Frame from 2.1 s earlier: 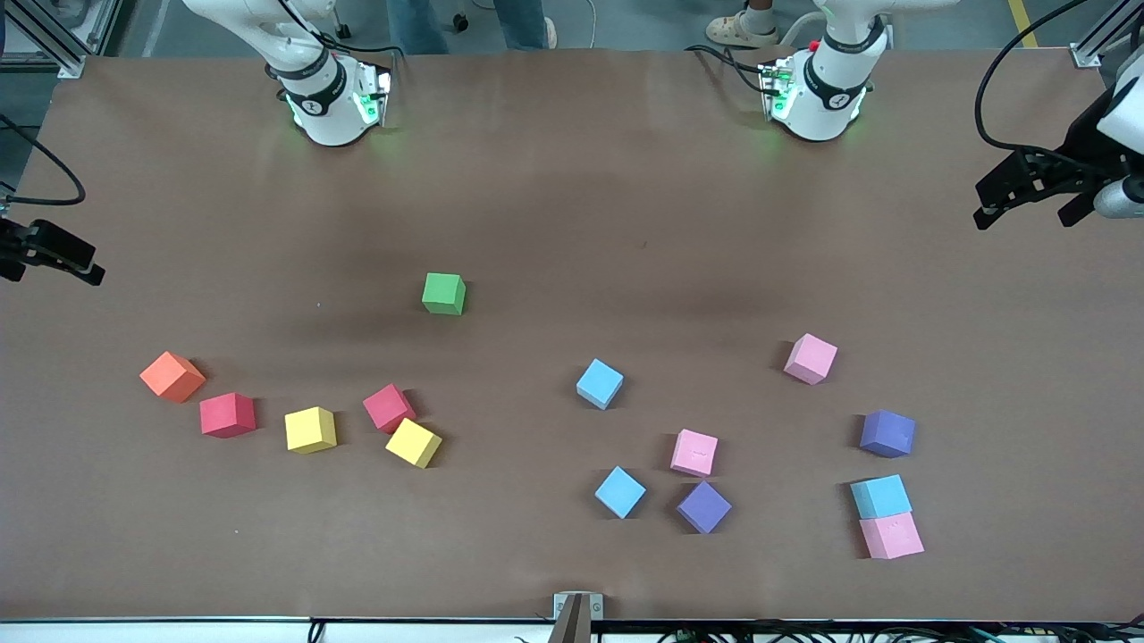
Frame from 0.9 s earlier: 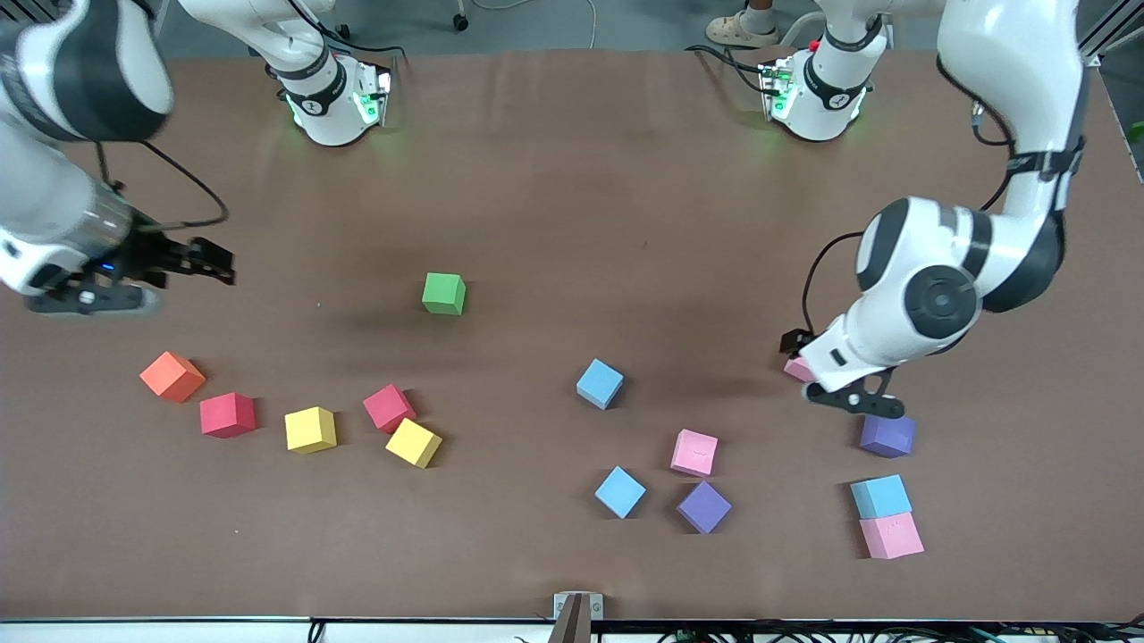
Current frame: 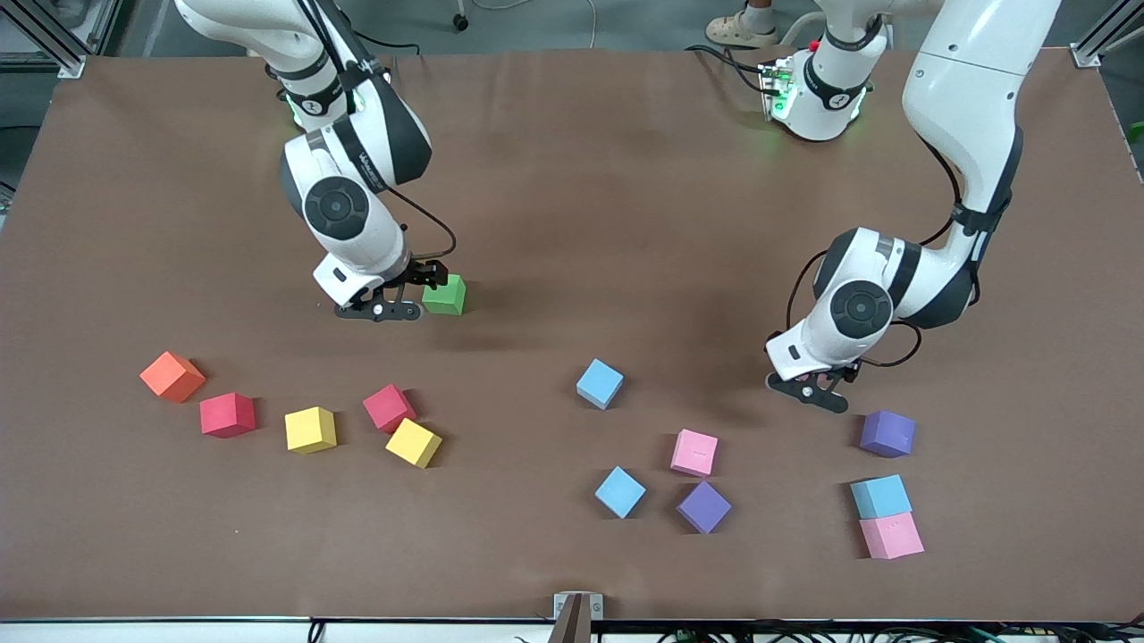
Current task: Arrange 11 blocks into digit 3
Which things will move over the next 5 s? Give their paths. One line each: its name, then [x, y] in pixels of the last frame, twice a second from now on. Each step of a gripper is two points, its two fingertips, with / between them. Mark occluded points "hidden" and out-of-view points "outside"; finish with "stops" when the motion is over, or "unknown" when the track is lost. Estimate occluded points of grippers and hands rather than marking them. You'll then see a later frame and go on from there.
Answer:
pink cube: hidden hidden [786, 363] [729, 338] hidden hidden hidden hidden hidden hidden [560, 207]
green cube: [443, 293] [443, 293] [443, 293] [443, 294] [443, 295] [434, 300] [406, 315] [394, 311] [375, 311] [381, 301] [411, 277]
robot's left gripper: [779, 358]/[827, 375] [792, 360]/[823, 371] [786, 366]/[795, 368] [680, 307]/[688, 306] [590, 240]/[598, 239] [563, 223]/[571, 222] [557, 216]/[565, 216] [553, 214]/[563, 214] [533, 219]/[577, 216] [572, 275]/[621, 261] [674, 348]/[725, 335]
robot's right gripper: [382, 282]/[432, 284] [402, 284]/[450, 285] [407, 287]/[454, 288] [417, 288]/[463, 289] [418, 290]/[464, 292] [426, 294]/[454, 296] [387, 312]/[415, 322] [370, 305]/[398, 318] [354, 304]/[381, 320] [362, 292]/[383, 316] [400, 265]/[411, 293]

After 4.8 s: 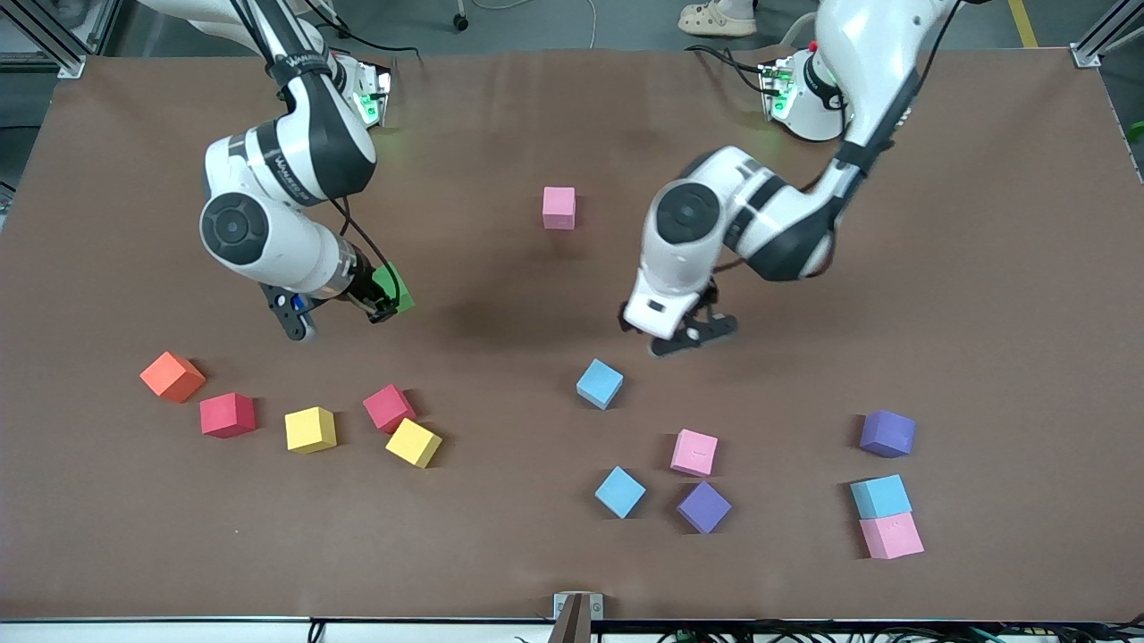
green cube: [390, 291] [432, 263] [468, 240] [493, 222] [503, 222] [510, 220] [516, 216] [520, 211] stops
purple cube: [887, 434] [887, 434] [887, 434] [885, 434] [885, 434] [879, 423] [849, 388] [762, 318] [670, 270] [627, 239] [606, 220]
robot's left gripper: [640, 329]/[690, 313] [728, 368]/[782, 362] [832, 404]/[889, 411] [873, 433]/[927, 445] [863, 436]/[914, 448] [886, 444]/[897, 446] [861, 393]/[870, 390] [768, 328]/[773, 320] [671, 274]/[672, 266] [635, 242]/[634, 234] [613, 223]/[613, 215]
robot's right gripper: [377, 276]/[393, 303] [426, 247]/[433, 275] [464, 223]/[465, 250] [490, 206]/[490, 233] [498, 208]/[497, 234] [511, 207]/[508, 232] [517, 199]/[515, 224] [519, 197]/[518, 222] [522, 196]/[520, 222] stops

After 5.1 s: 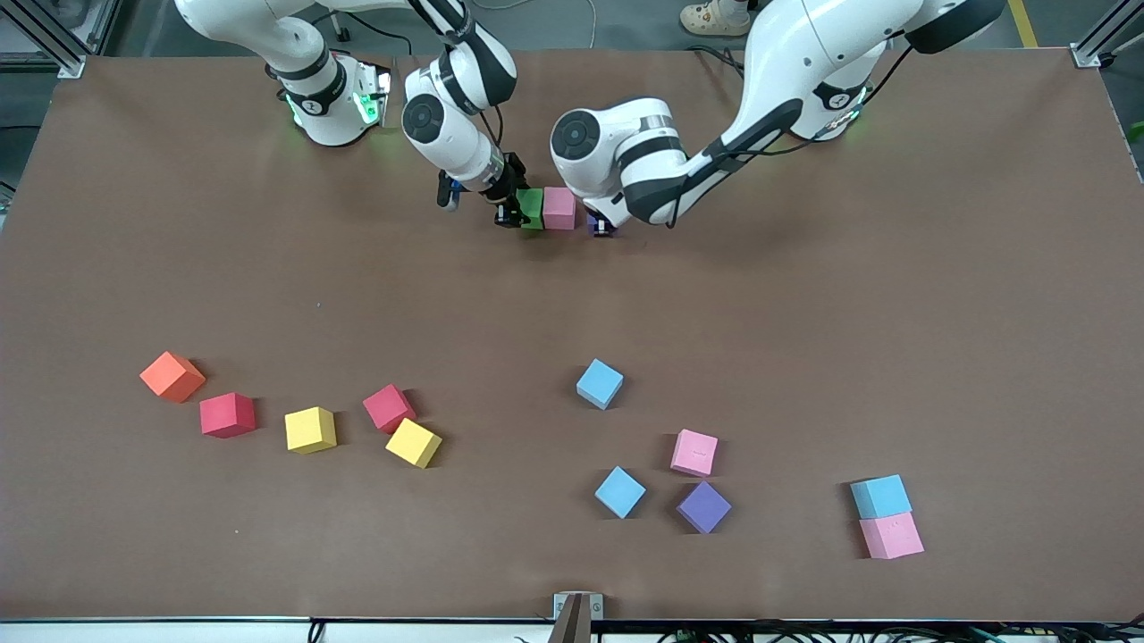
robot's left gripper: [609, 219]/[609, 211] [599, 217]/[600, 209] [598, 219]/[598, 211] [597, 216]/[598, 209] [595, 215]/[596, 207] [594, 219]/[596, 200] [593, 231]/[596, 190] [587, 222]/[593, 180] [624, 272]/[636, 227] [727, 366]/[748, 320] [807, 423]/[842, 384]
robot's right gripper: [528, 193]/[526, 219] [530, 184]/[527, 225] [529, 180]/[526, 222] [499, 213]/[496, 256] [397, 293]/[404, 337] [372, 339]/[399, 380] [351, 382]/[382, 422] [354, 413]/[389, 447] [362, 433]/[400, 461] [382, 440]/[422, 466] [380, 442]/[423, 462]

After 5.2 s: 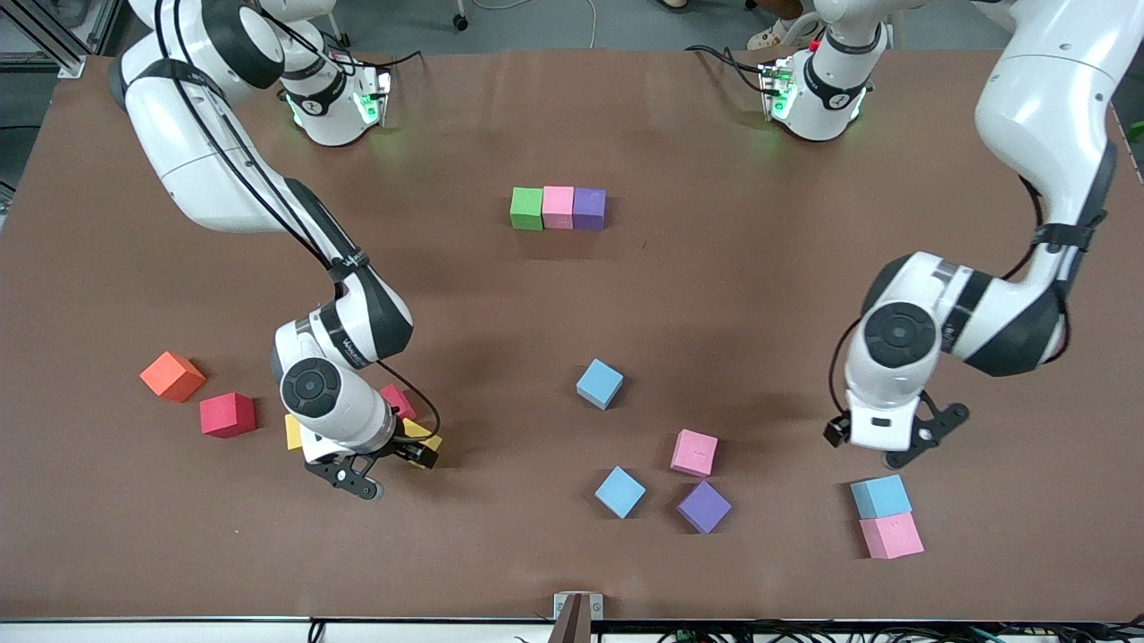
yellow cube: [413, 443] [415, 444] [420, 446] [447, 433] [467, 407] [472, 379] [487, 353] [503, 313] [504, 286] [508, 273] [517, 263]
light blue cube: [880, 498] [880, 498] [880, 498] [880, 499] [876, 498] [871, 495] [859, 469] [823, 438] [785, 418] [751, 408] [711, 394]
robot's left gripper: [846, 438]/[890, 405] [863, 467]/[915, 450] [871, 494]/[920, 482] [865, 504]/[912, 493] [865, 505]/[909, 495] [871, 501]/[879, 499] [863, 476]/[869, 471] [831, 448]/[836, 441] [794, 428]/[798, 420] [757, 417]/[761, 409] [719, 403]/[724, 395]
robot's right gripper: [384, 441]/[426, 461] [389, 441]/[432, 459] [405, 443]/[432, 454] [426, 437]/[453, 447] [465, 400]/[493, 410] [453, 376]/[482, 387] [468, 347]/[497, 355] [491, 305]/[519, 308] [488, 290]/[515, 290] [497, 275]/[523, 272] [501, 270]/[528, 268]

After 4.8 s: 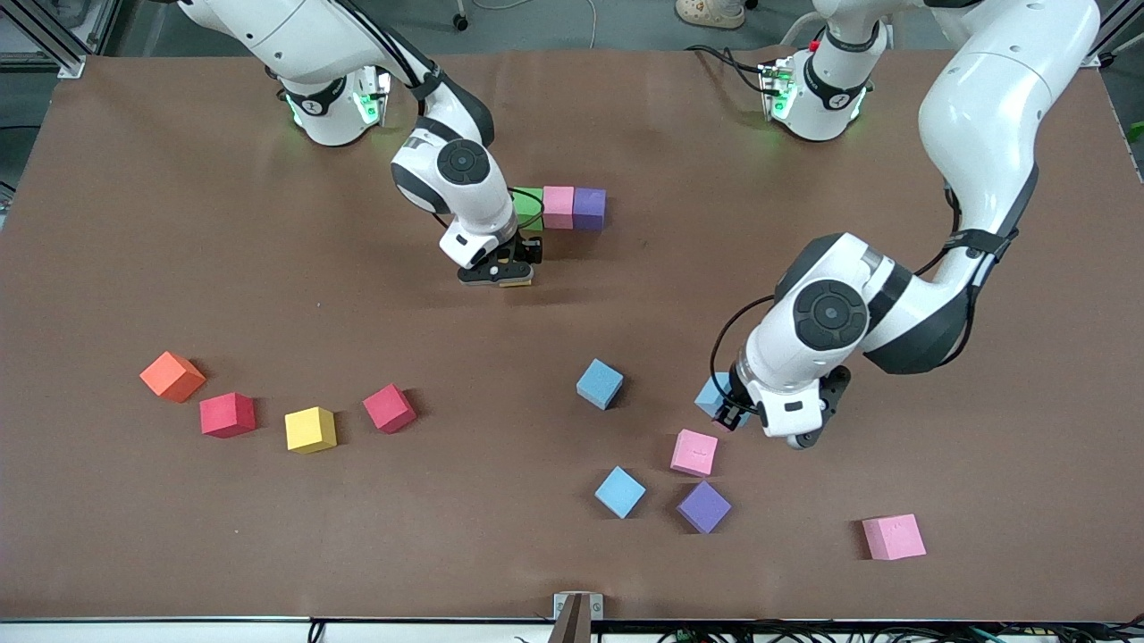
yellow cube: [515, 266] [520, 259] [519, 251] [522, 247] stops
light blue cube: [720, 398] [694, 387] [673, 379] [667, 386] [667, 392] [665, 398] [663, 404] [675, 409] [709, 425] stops
robot's left gripper: [728, 406]/[733, 399] [700, 394]/[705, 387] [678, 382]/[681, 378] [668, 386]/[671, 383] [672, 391]/[675, 387] [674, 399]/[678, 396] [666, 405]/[669, 403] [674, 408]/[677, 406] [711, 424]/[713, 422] stops
robot's right gripper: [500, 271]/[527, 269] [506, 264]/[533, 262] [504, 258]/[530, 256] [507, 254]/[533, 251] [514, 248]/[540, 244] [513, 246]/[538, 242] [512, 245]/[537, 241] [502, 244]/[544, 239] [485, 275]/[532, 275] [401, 350]/[450, 364] [387, 367]/[433, 385]

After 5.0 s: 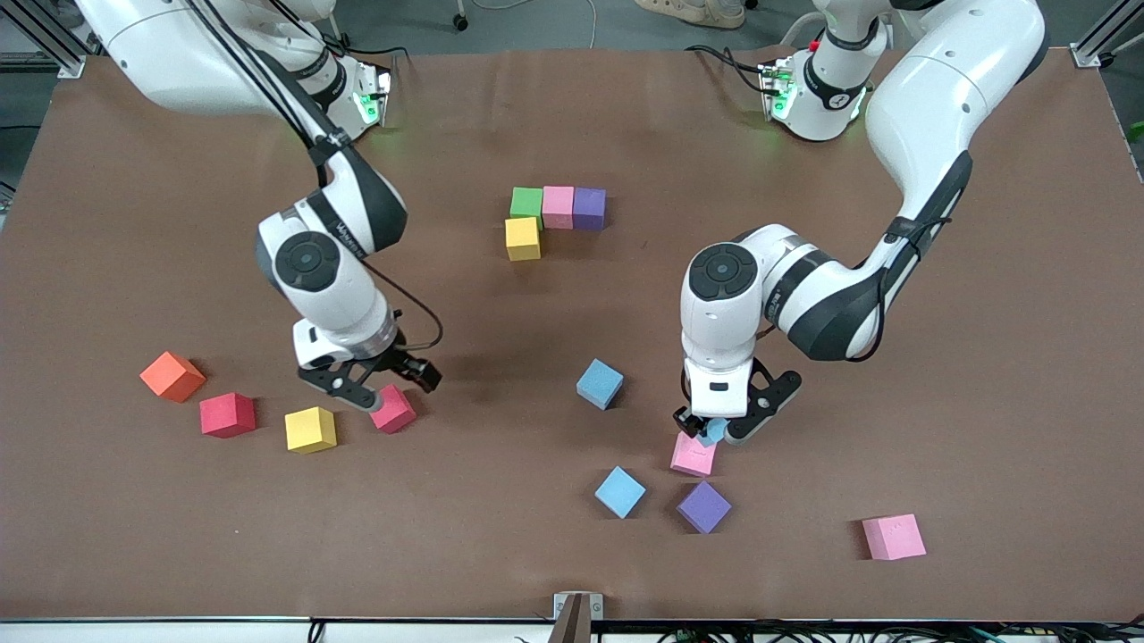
red cube: [390, 409] [390, 409] [390, 409] [390, 409] [390, 409] [390, 409] [398, 410] [471, 383] [506, 347] hidden hidden
robot's right gripper: [384, 368]/[429, 387] [357, 376]/[388, 411] [358, 396]/[383, 433] [368, 397]/[393, 434] [372, 395]/[397, 432] [379, 398]/[398, 426] [386, 402]/[401, 421] [461, 377]/[482, 388] [501, 324]/[526, 324] [514, 296]/[539, 293] [509, 295]/[533, 290]

